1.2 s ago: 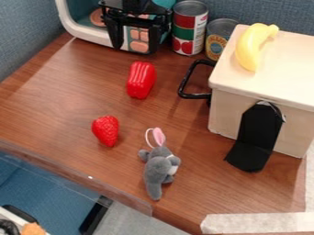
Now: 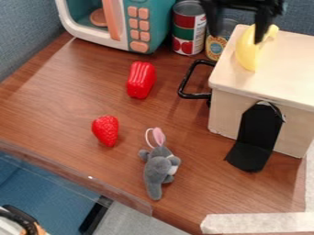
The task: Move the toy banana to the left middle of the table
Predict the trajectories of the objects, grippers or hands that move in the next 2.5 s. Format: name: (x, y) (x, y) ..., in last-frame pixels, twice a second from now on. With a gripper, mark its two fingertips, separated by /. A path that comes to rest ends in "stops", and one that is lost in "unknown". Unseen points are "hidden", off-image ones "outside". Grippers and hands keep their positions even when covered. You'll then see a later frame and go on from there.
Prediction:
yellow toy banana: (252, 44) (252, 44) (198, 35) (132, 33) (72, 68) (71, 74)
black robot gripper: (214, 36)/(257, 43) (226, 49)/(261, 56) (177, 42)/(208, 47) (115, 40)/(141, 44) (58, 77)/(78, 82) (57, 82)/(77, 87)

